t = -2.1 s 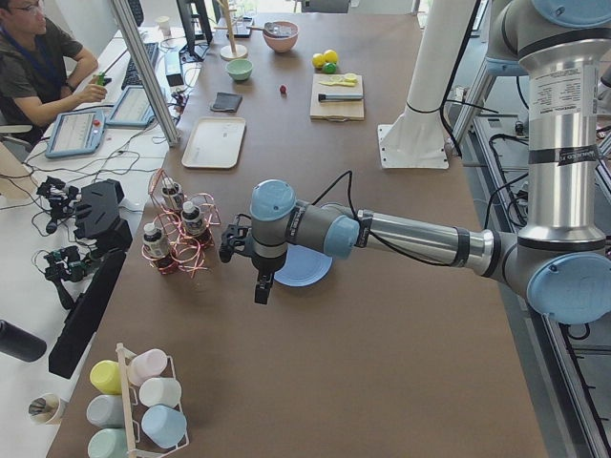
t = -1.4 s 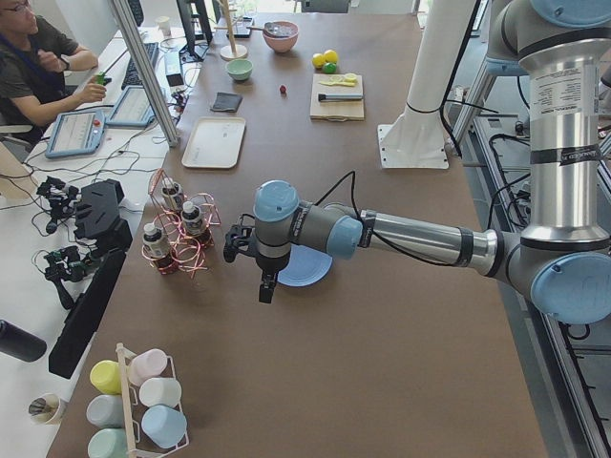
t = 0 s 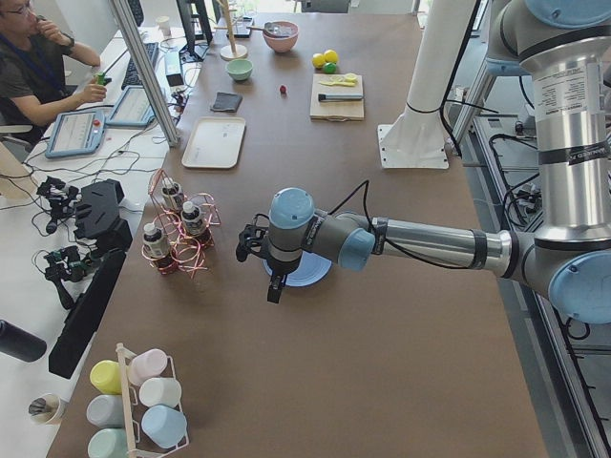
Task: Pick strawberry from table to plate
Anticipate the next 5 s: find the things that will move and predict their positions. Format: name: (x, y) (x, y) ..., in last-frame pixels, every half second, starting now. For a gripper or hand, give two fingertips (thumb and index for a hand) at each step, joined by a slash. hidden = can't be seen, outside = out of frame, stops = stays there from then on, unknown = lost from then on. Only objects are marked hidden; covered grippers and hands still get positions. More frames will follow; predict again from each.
blue plate: (298, 257) (298, 257) (298, 257) (298, 257) (298, 257) (294, 254) (290, 247) (286, 208) (289, 174) (298, 147) (304, 139)
hand on the left: (36, 22)/(34, 19) (45, 48)/(45, 48) (54, 74)/(56, 77) (61, 94)/(65, 100) stops
robot's left gripper: (275, 297)/(285, 267) (284, 302)/(290, 271) (285, 304)/(290, 274) (287, 301)/(290, 273) (285, 297)/(288, 272) (285, 290)/(286, 280) (285, 280)/(285, 279) (284, 246)/(284, 245) (288, 193)/(288, 193) (302, 164)/(302, 163) (314, 160)/(314, 159)
robot's right gripper: (311, 10)/(310, 2) (312, 10)/(310, 3) (311, 11)/(309, 5) (310, 19)/(307, 13) (311, 22)/(307, 16) (311, 23)/(307, 16) (312, 23)/(308, 17) (310, 23)/(306, 18) (304, 27)/(302, 21) (296, 37)/(295, 31) (291, 51)/(290, 44)

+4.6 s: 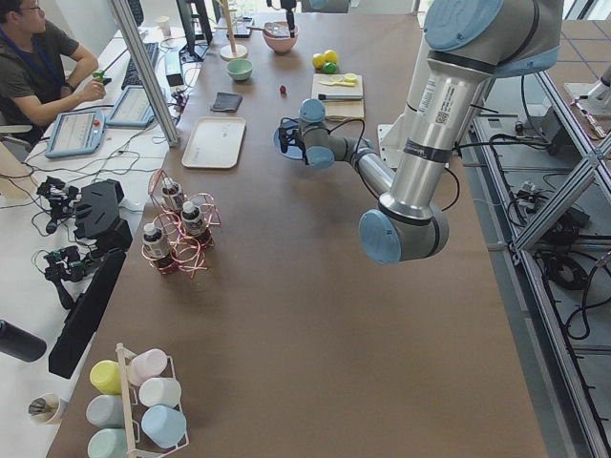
blue plate: (301, 139) (306, 139) (311, 139) stops
red strawberry: (283, 90) (283, 90) (283, 90) (283, 90) (283, 90) (283, 90) (280, 91) (282, 96) (295, 114) (309, 132) (312, 138)
robot's left gripper: (306, 161)/(306, 160) (315, 159)/(315, 158) (316, 160)/(316, 159) (314, 167)/(312, 153) (310, 169)/(308, 153) (310, 169)/(308, 153) (310, 169)/(308, 153) (303, 169)/(301, 153) (275, 193)/(277, 175) (259, 215)/(263, 197) (258, 222)/(262, 203)
robot's right gripper: (294, 40)/(293, 34) (291, 55)/(290, 47) (290, 71)/(289, 63) (286, 85)/(284, 77) (284, 90)/(283, 82) (284, 93)/(282, 85) (283, 93)/(282, 89) (278, 96)/(278, 93) (295, 115)/(296, 112) (312, 137)/(312, 133) (311, 143)/(311, 139)

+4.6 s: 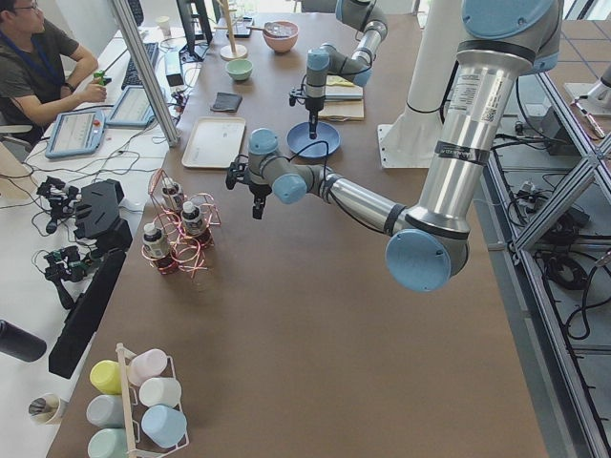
robot's left gripper: (258, 218)/(263, 200) (258, 222)/(262, 203) (258, 222)/(262, 203) (241, 234)/(247, 212) (231, 253)/(239, 228) (237, 281)/(245, 250) (251, 301)/(258, 268) (255, 309)/(260, 275) (259, 322)/(264, 288) (264, 326)/(267, 291) (265, 326)/(268, 292)
robot's right gripper: (312, 139)/(312, 135) (311, 143)/(311, 139) (307, 143)/(308, 135) (292, 104)/(294, 95) (287, 54)/(286, 46) (296, 17)/(294, 9) (302, 5)/outside stops

